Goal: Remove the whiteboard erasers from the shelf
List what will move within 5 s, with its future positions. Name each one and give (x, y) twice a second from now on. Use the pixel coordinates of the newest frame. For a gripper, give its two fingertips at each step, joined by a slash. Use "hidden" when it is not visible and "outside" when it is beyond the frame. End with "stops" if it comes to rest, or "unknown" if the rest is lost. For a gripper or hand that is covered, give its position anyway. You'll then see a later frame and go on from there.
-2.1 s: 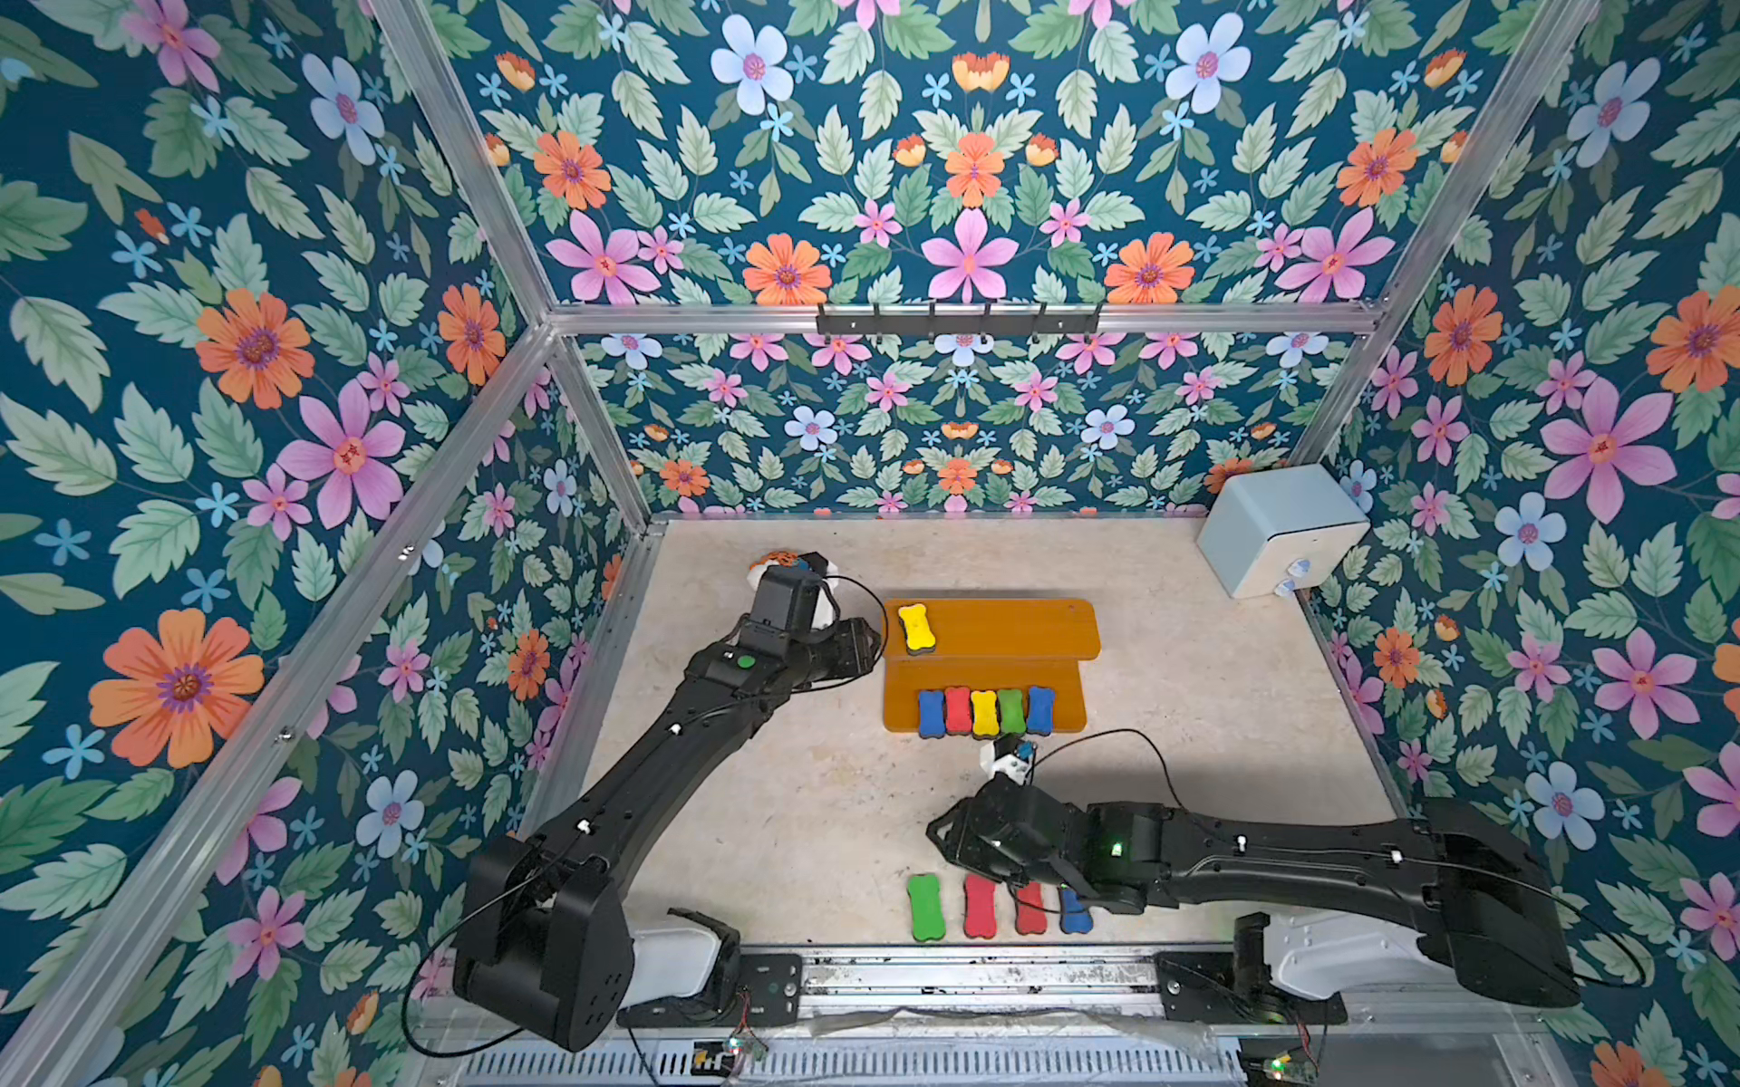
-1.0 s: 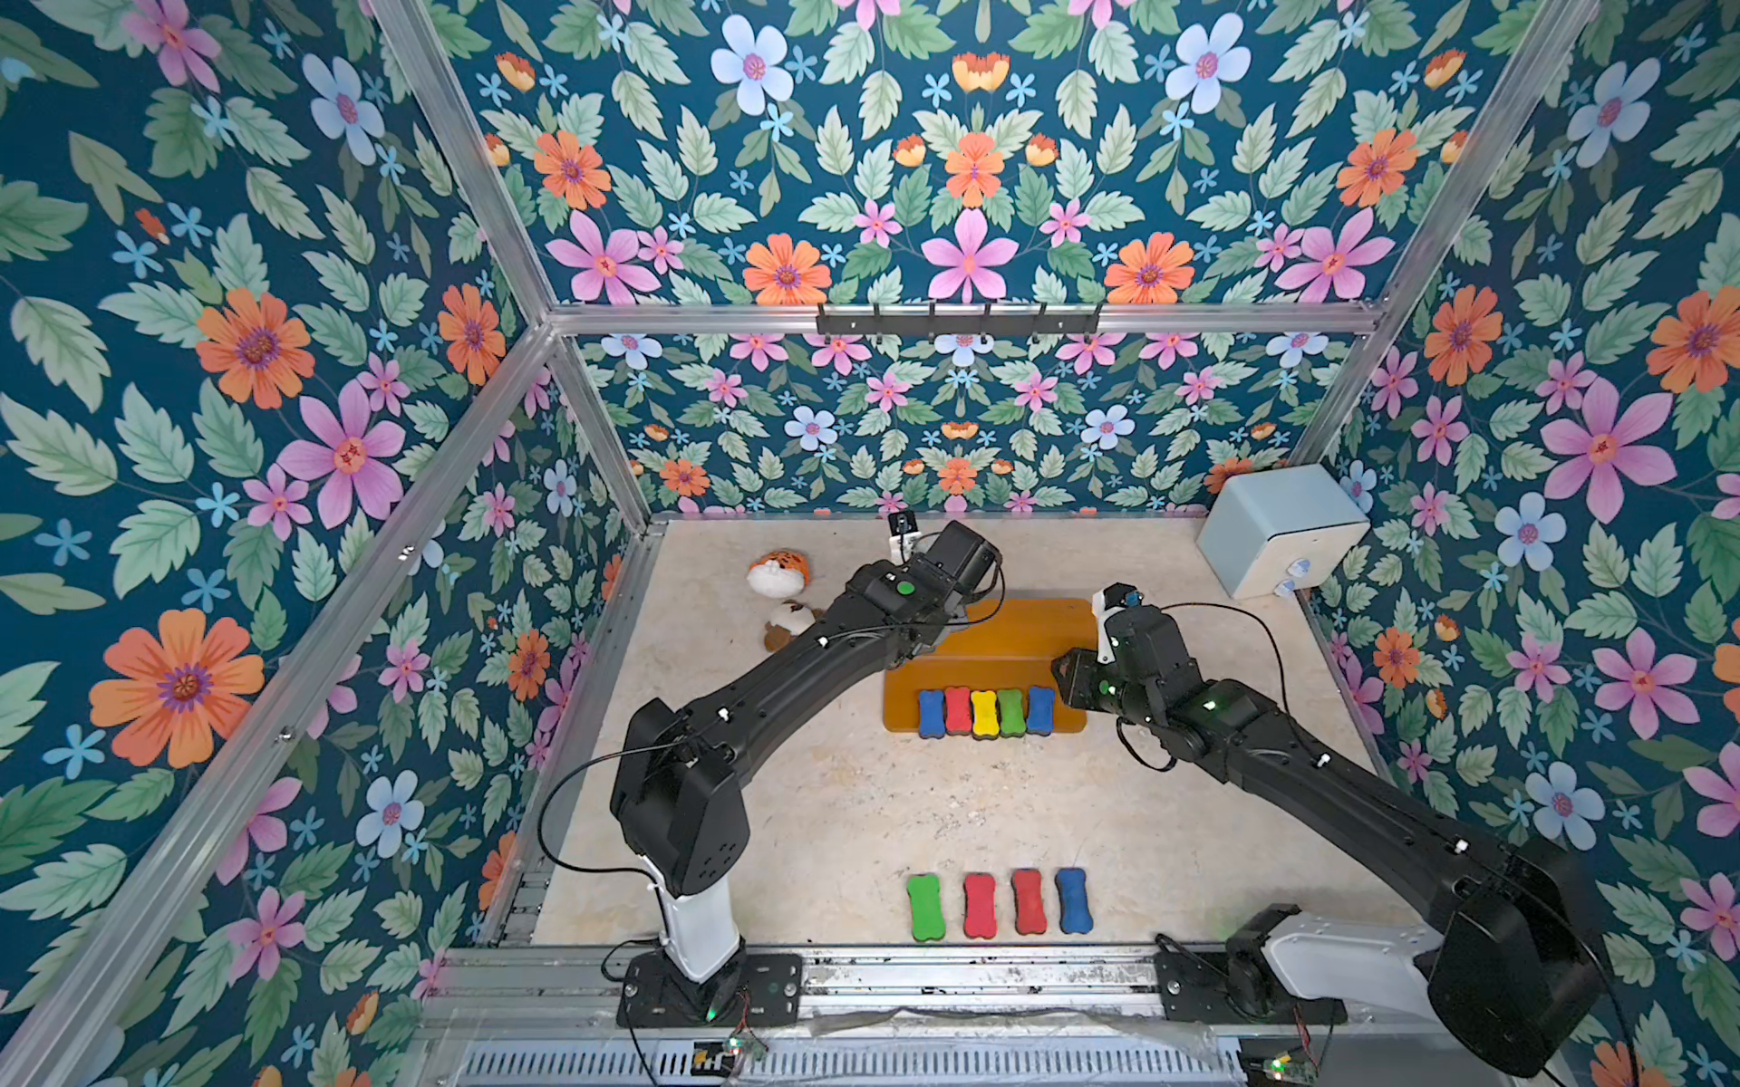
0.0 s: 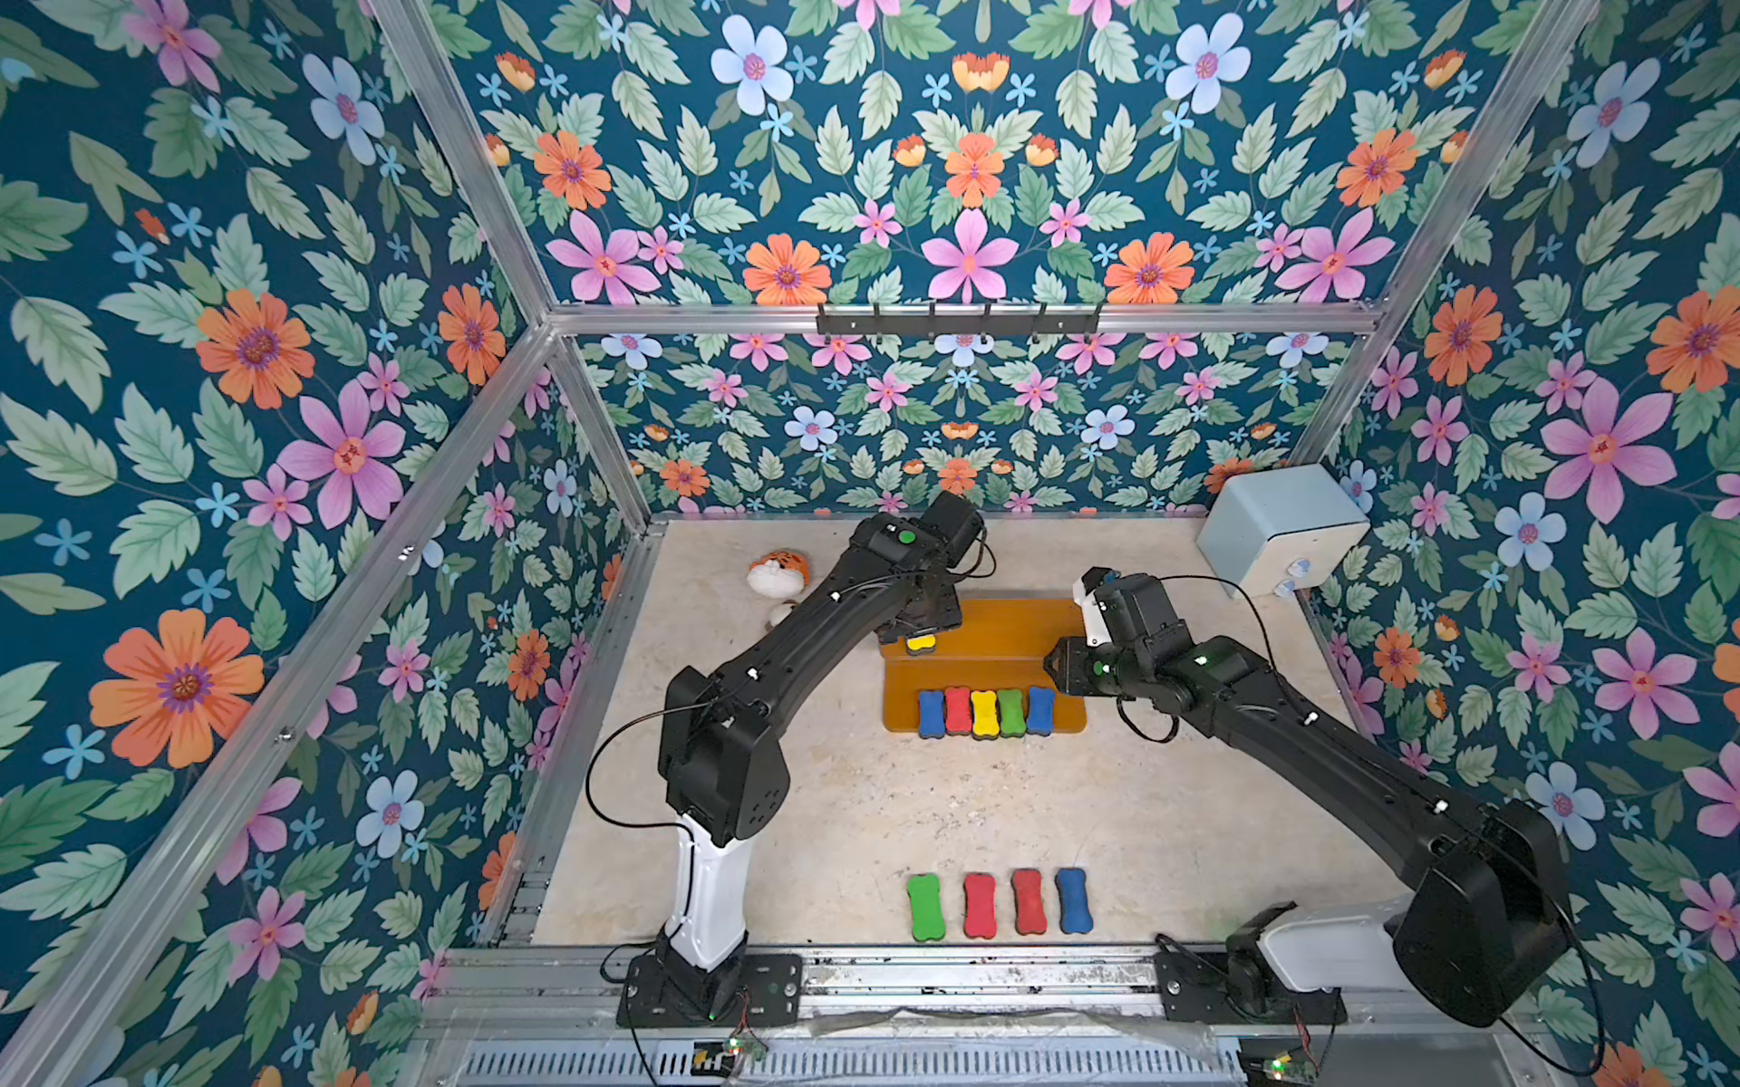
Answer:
robot's left gripper: (896, 630)/(936, 621) (897, 641)/(933, 634) (897, 635)/(920, 630) (899, 641)/(904, 640) (873, 792)/(883, 791) (870, 869)/(880, 869) (871, 906)/(882, 905) (866, 912)/(877, 910) (855, 908)/(892, 903) (841, 903)/(895, 896) (823, 886)/(878, 876)
robot's right gripper: (1044, 664)/(1068, 665) (1044, 667)/(1067, 668) (1042, 666)/(1064, 668) (1050, 636)/(1073, 638) (1063, 634)/(1084, 638) (1062, 635)/(1083, 640) (1054, 634)/(1074, 639) (1048, 635)/(1067, 640) stops

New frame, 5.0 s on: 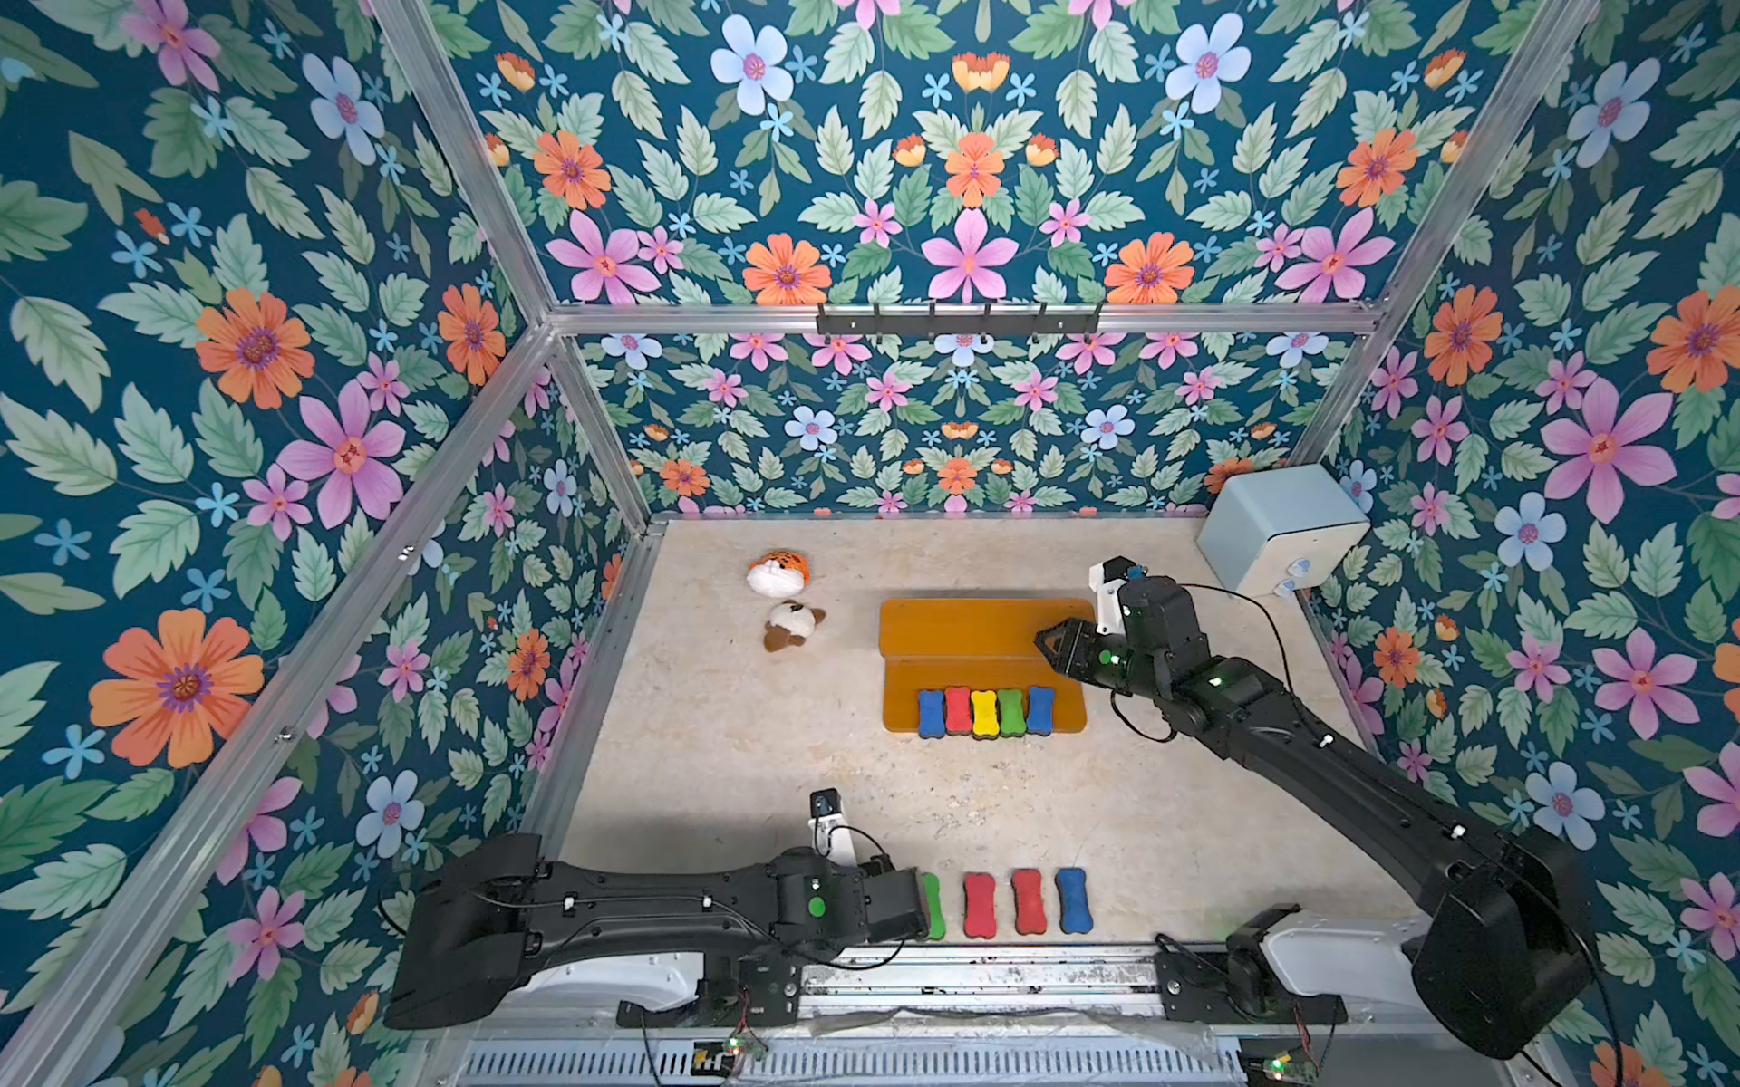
blue eraser: (1039, 709) (1039, 709) (1039, 709) (1039, 709) (1039, 709) (1036, 708) (1029, 697) (1022, 681) stops
robot's left gripper: (823, 886)/(878, 876) (848, 880)/(893, 876) (850, 880)/(898, 875) (842, 736)/(891, 723) (839, 619)/(884, 605) (866, 632)/(901, 620) (865, 636)/(899, 624) (851, 642)/(888, 628) (824, 649)/(875, 630) (853, 666)/(881, 654) (863, 661)/(884, 651)
robot's right gripper: (1035, 638)/(1053, 644) (1035, 634)/(1053, 640) (1035, 636)/(1052, 641) (1043, 625)/(1064, 630) (1083, 605)/(1106, 613) (1075, 613)/(1097, 622) (1055, 592)/(1072, 600) (1031, 563)/(1046, 570) (1058, 541)/(1075, 549) (1066, 632)/(1077, 638) (1047, 661)/(1056, 667)

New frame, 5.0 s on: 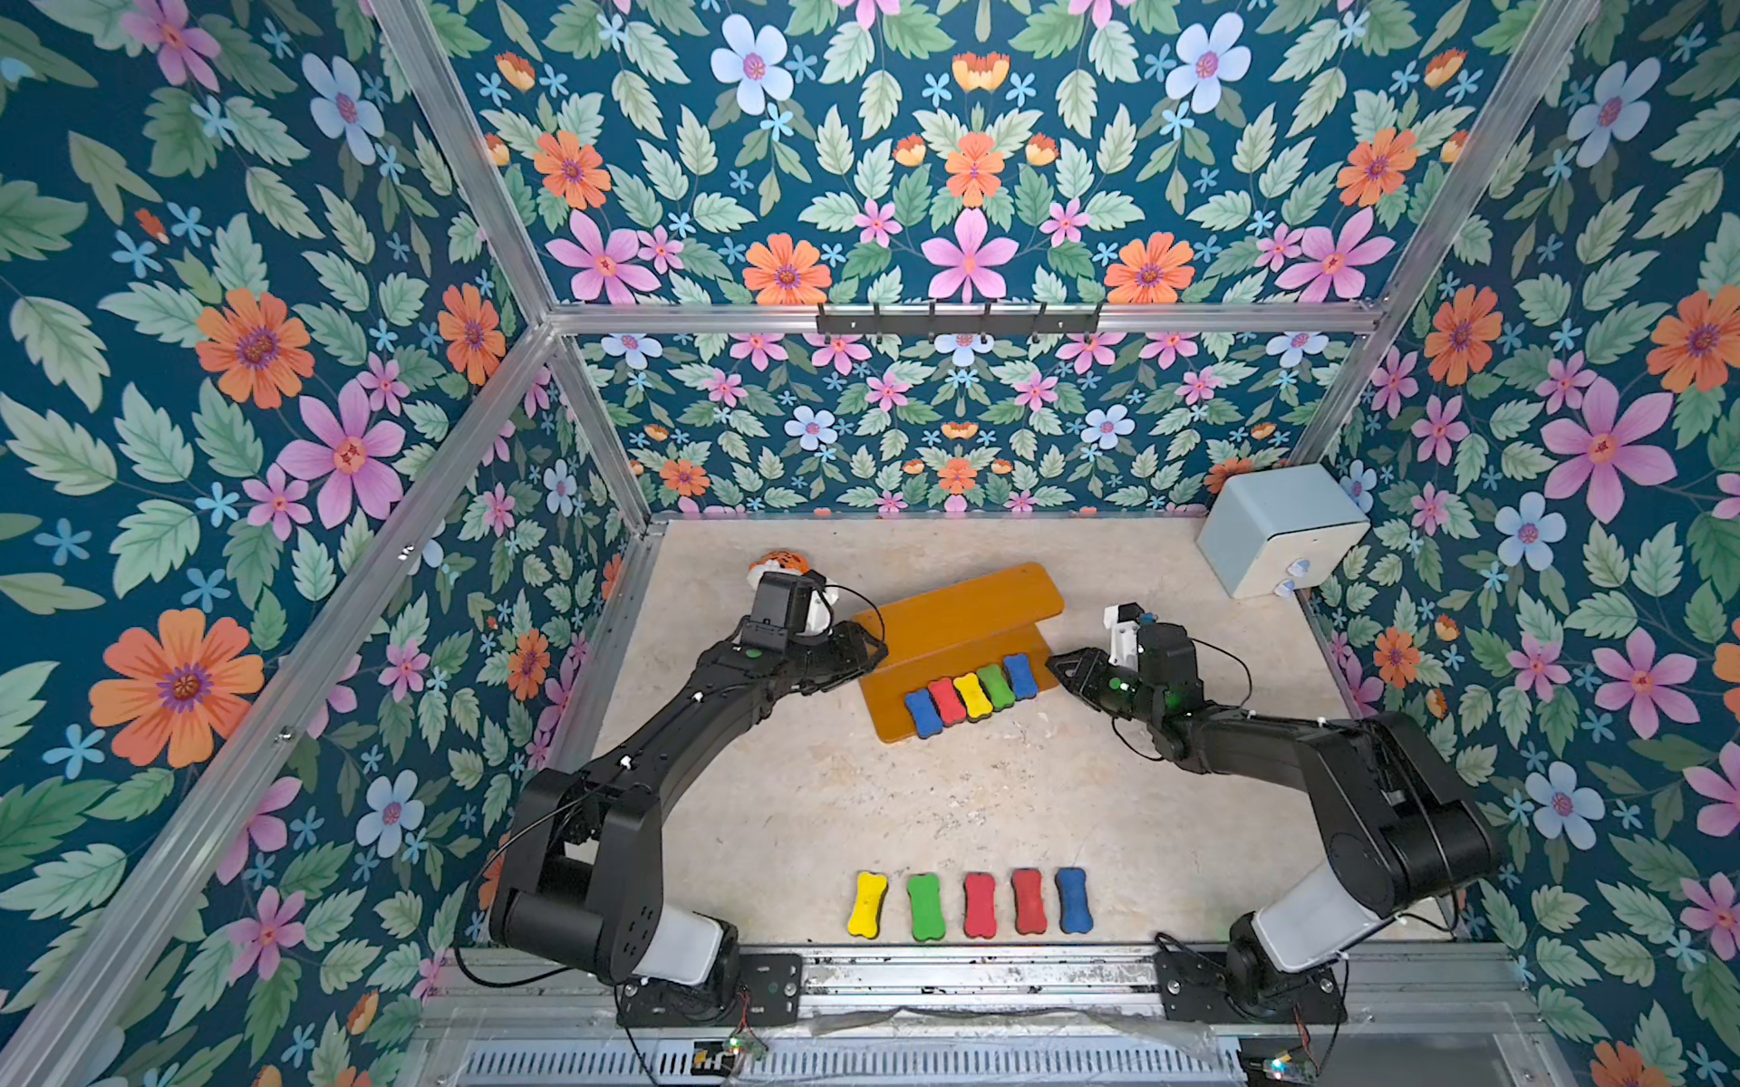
blue eraser: (1019, 677) (1019, 677) (1019, 677) (1019, 677) (1022, 677) (1031, 684) (1052, 741) (1053, 805) stops
robot's right gripper: (1047, 661)/(1056, 667) (1031, 664)/(1039, 670) (1023, 662)/(1032, 669) (1025, 669)/(1032, 673) (1029, 670)/(1031, 671) (1039, 670)/(1040, 671) (1064, 733)/(1066, 734) (1062, 797)/(1063, 798) (1071, 805)/(1072, 807) (1068, 803)/(1076, 807) (1058, 769)/(1073, 777)

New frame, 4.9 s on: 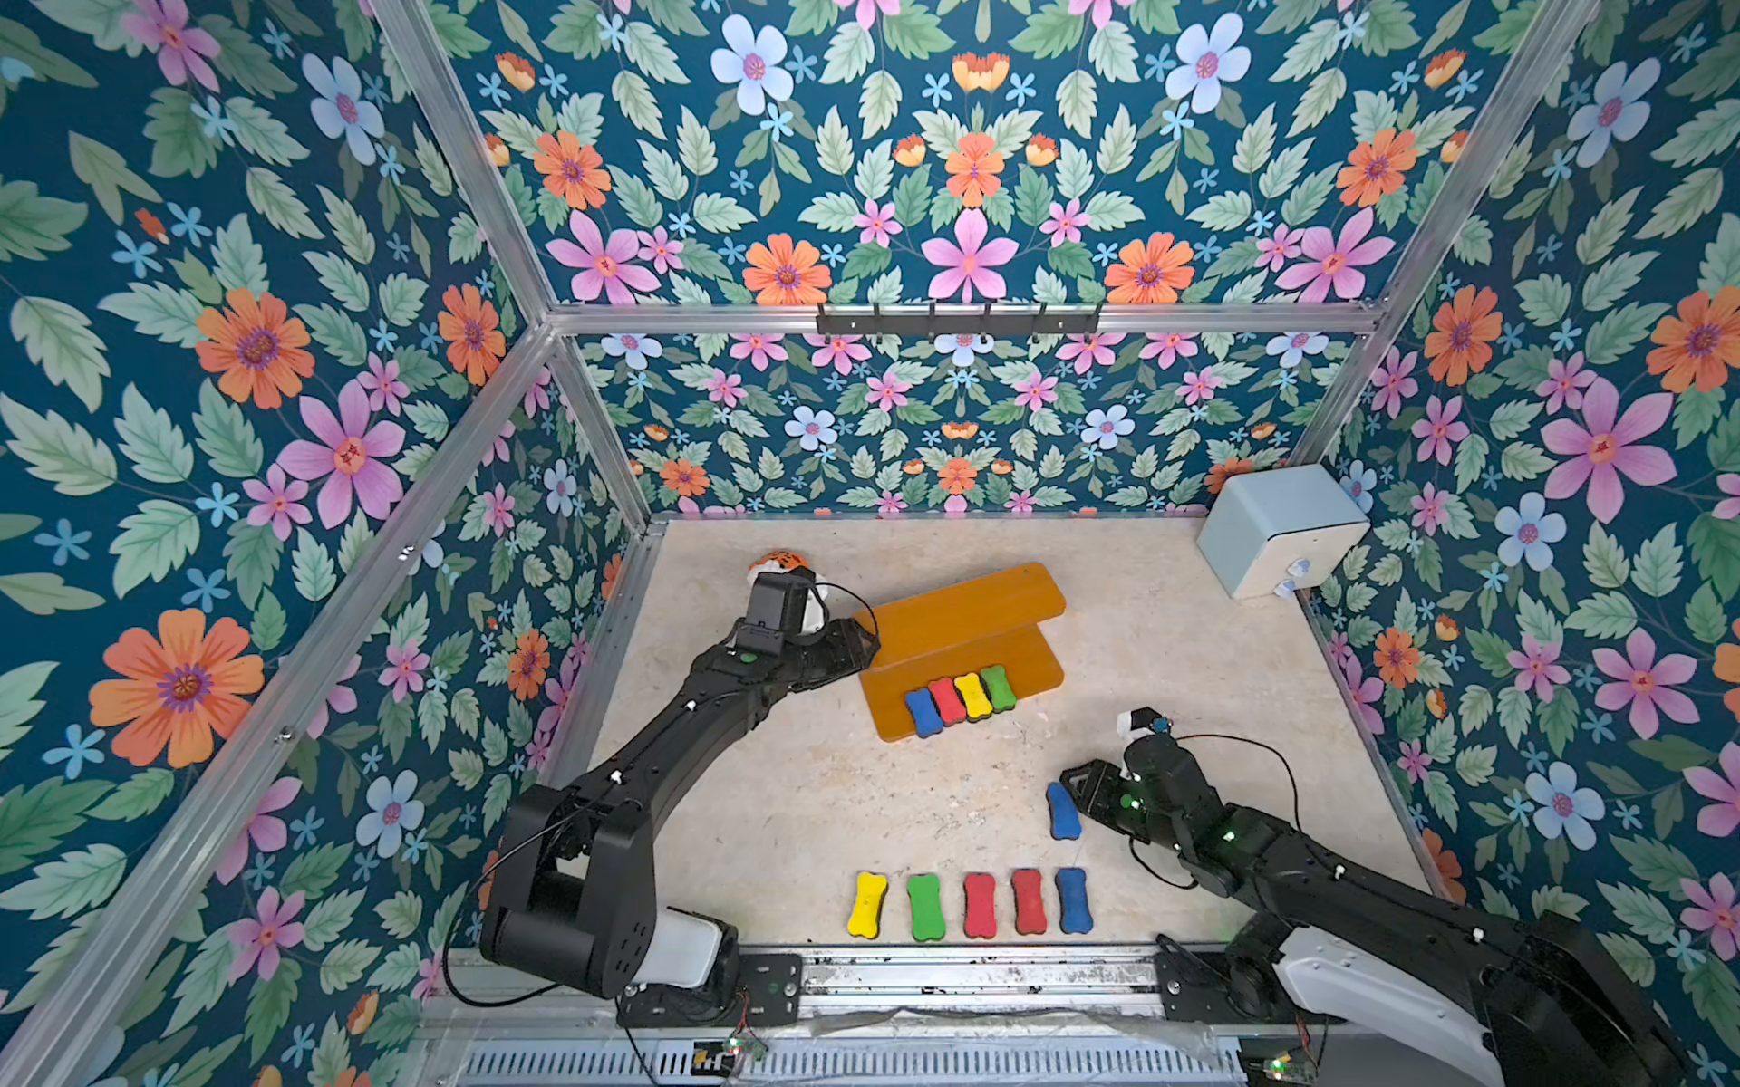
robot's right gripper: (1060, 779)/(1076, 787) (1030, 713)/(1044, 719) (1014, 678)/(1024, 683) (1008, 684)/(1018, 688) (1004, 683)/(1014, 687) (1003, 686)/(1011, 690) (1008, 688)/(1011, 689) (1012, 688)/(1014, 689) (1015, 691)/(1021, 693) (1013, 677)/(1027, 679) (1008, 692)/(1021, 694)

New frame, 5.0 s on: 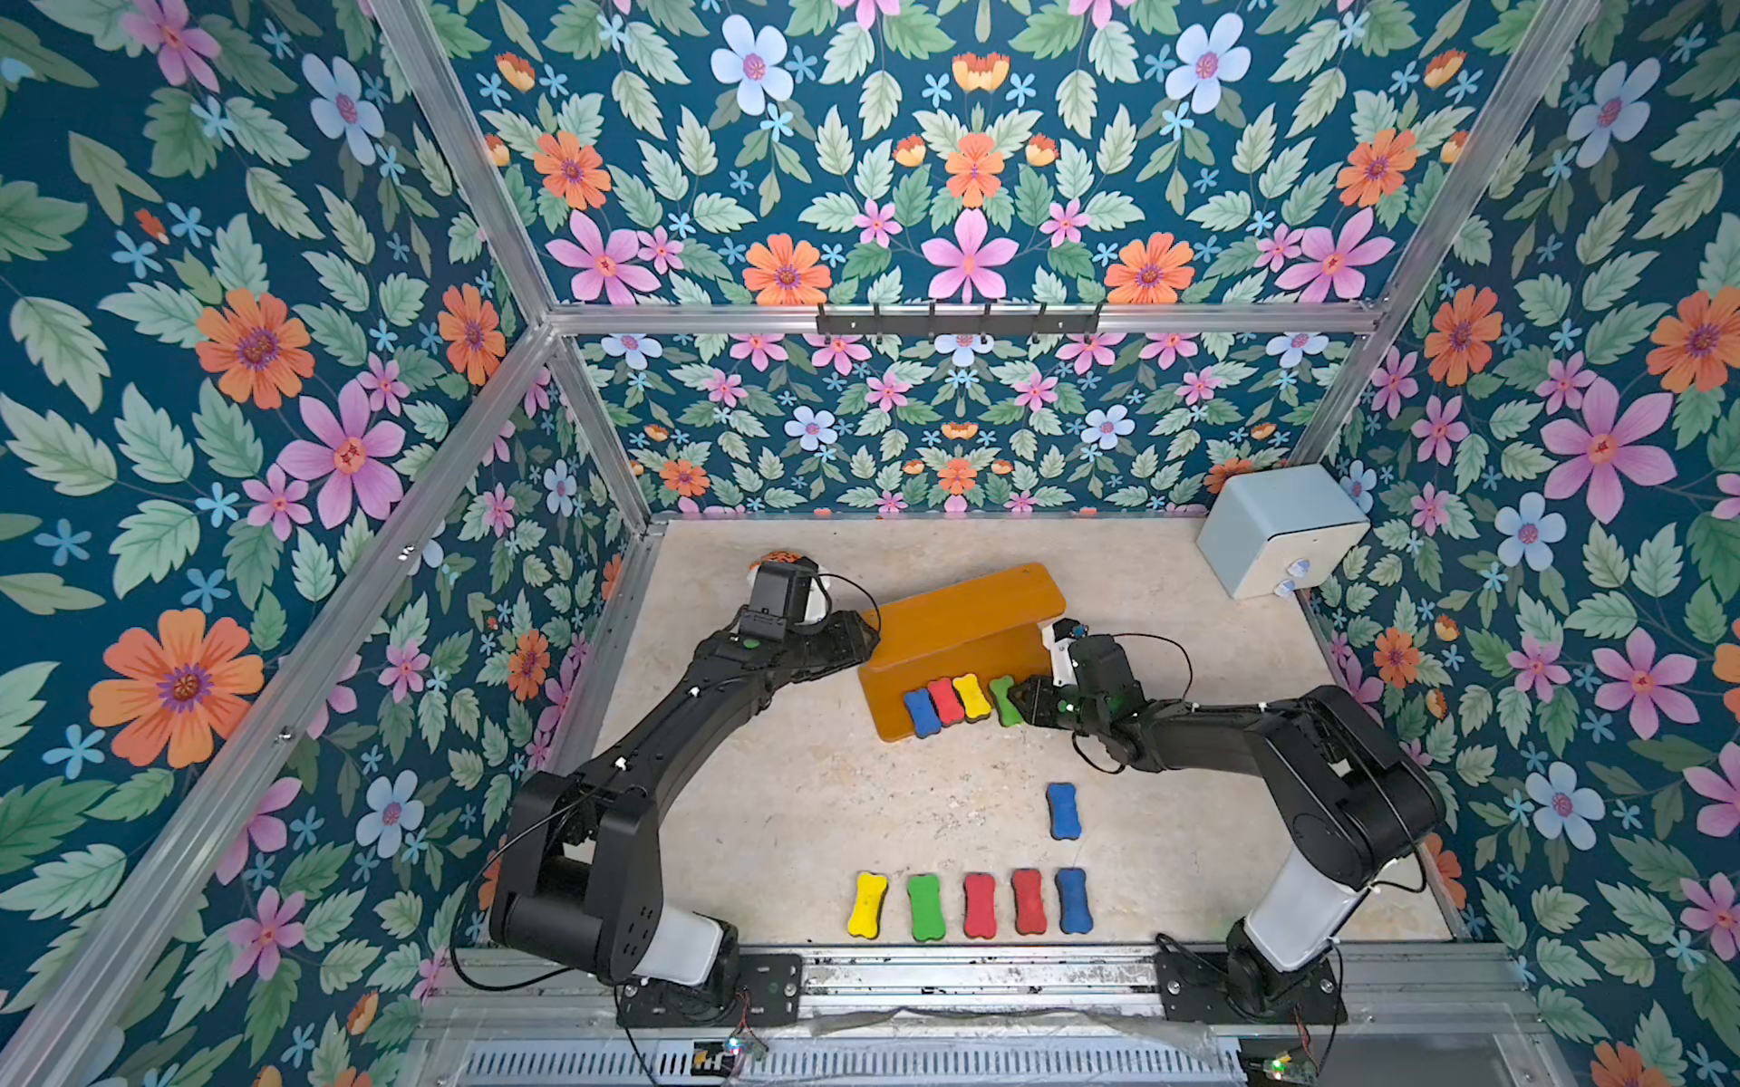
green eraser: (1006, 701) (1006, 701) (1011, 706) (1004, 742) (1013, 792) (1020, 806) stops
robot's right gripper: (1008, 693)/(1021, 695) (1010, 696)/(1015, 697) (1017, 702)/(1018, 703) (1012, 731)/(1013, 732) (1021, 793)/(1022, 793) (1028, 803)/(1029, 804) (1031, 808)/(1033, 808) (1027, 803)/(1036, 805) (1016, 758)/(1027, 760) (1000, 695)/(1012, 698) (988, 687)/(1000, 689)

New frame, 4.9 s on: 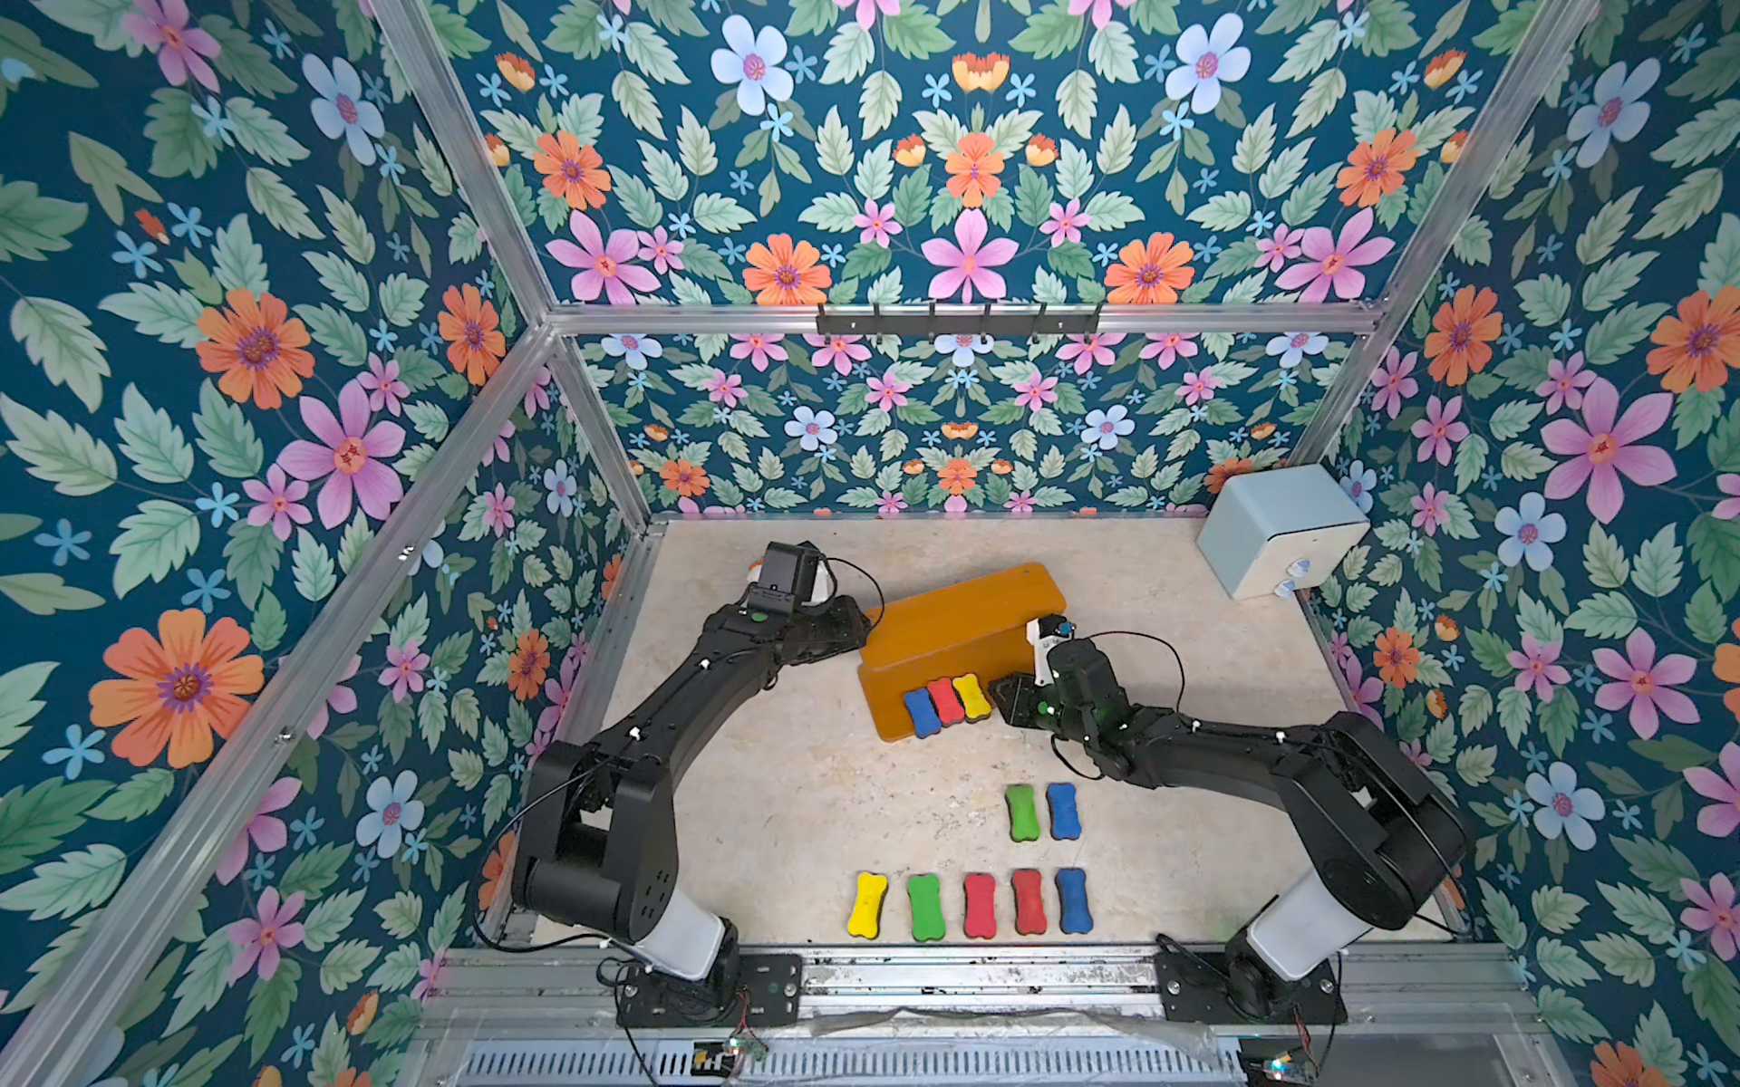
yellow eraser: (971, 698) (971, 698) (971, 698) (968, 694) (968, 693) (970, 693) (978, 700) (979, 729) (974, 781) (971, 821) (976, 821)
robot's right gripper: (989, 686)/(1000, 688) (984, 699)/(995, 701) (979, 695)/(991, 698) (973, 687)/(985, 690) (974, 691)/(984, 694) (980, 693)/(984, 694) (990, 699)/(992, 699) (990, 722)/(991, 722) (985, 793)/(986, 793) (984, 822)/(985, 822) (989, 824)/(990, 825)

